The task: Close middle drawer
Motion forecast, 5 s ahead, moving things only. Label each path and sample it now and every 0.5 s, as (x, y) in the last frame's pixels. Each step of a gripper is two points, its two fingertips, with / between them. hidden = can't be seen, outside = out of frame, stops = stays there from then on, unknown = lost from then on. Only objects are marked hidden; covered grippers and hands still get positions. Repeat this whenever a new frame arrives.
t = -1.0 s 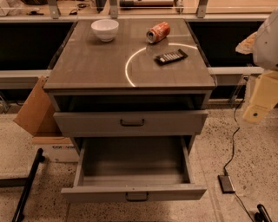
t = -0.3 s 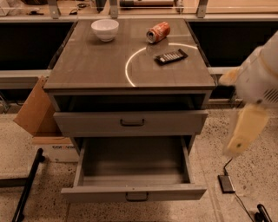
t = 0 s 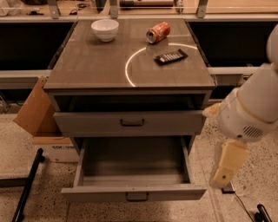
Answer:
gray drawer with black handle: (134, 169) (134, 169) (134, 169) (134, 169) (134, 169) (134, 169) (134, 169) (134, 169) (134, 169) (134, 165) (134, 161)
robot gripper: (204, 113)/(215, 185) (202, 122)/(214, 193) (192, 129)/(206, 200) (178, 144)/(190, 214) (169, 157)/(180, 220) (170, 174)/(177, 213) (173, 192)/(175, 201) (173, 195)/(175, 199) (172, 196)/(173, 200) (170, 191)/(172, 195) (169, 188)/(171, 192)

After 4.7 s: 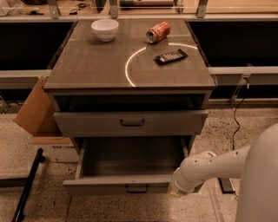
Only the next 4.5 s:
gray drawer with black handle: (134, 163) (134, 160) (134, 157) (134, 154) (135, 148) (134, 146) (134, 143) (134, 141) stops
robot gripper: (169, 190)/(171, 193) (169, 187)/(171, 191) (169, 185)/(170, 188) (169, 181)/(170, 184) (169, 174)/(170, 177) (171, 167)/(172, 170) (172, 161)/(173, 164) (174, 157)/(175, 160) (175, 155)/(175, 158) (174, 154)/(175, 157)

